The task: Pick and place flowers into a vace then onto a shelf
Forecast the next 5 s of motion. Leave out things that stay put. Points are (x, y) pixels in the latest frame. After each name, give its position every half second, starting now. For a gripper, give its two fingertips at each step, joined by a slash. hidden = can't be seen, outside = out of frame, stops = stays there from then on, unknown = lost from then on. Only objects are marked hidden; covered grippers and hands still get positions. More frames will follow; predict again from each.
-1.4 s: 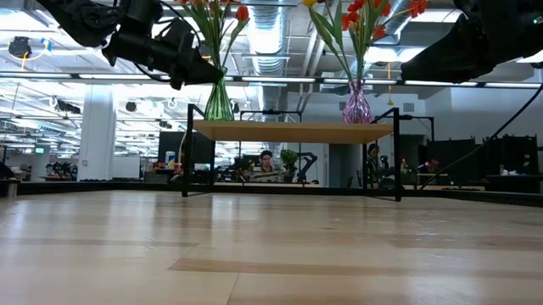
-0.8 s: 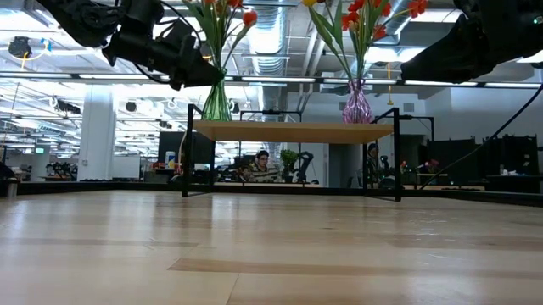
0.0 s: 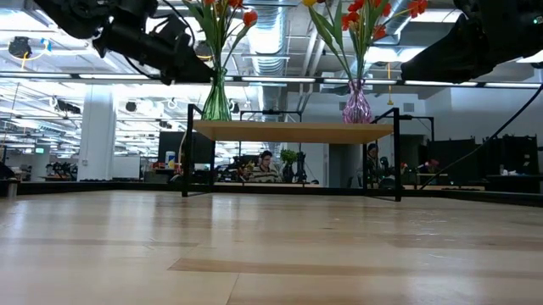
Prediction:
robot's left gripper: (211, 81)/(216, 76) (192, 78)/(195, 70) (170, 37)/(164, 15) (152, 48)/(137, 25) (141, 60)/(124, 39) (140, 69)/(123, 52) (132, 103)/(114, 89) (127, 121)/(108, 111) (127, 121)/(108, 111) (128, 86)/(108, 69) (128, 86)/(108, 69)
robot's right gripper: (402, 69)/(402, 77) (401, 69)/(401, 77) (390, 68)/(394, 77) (432, 16)/(401, 44) (465, 60)/(434, 83) (450, 68)/(427, 89) stops

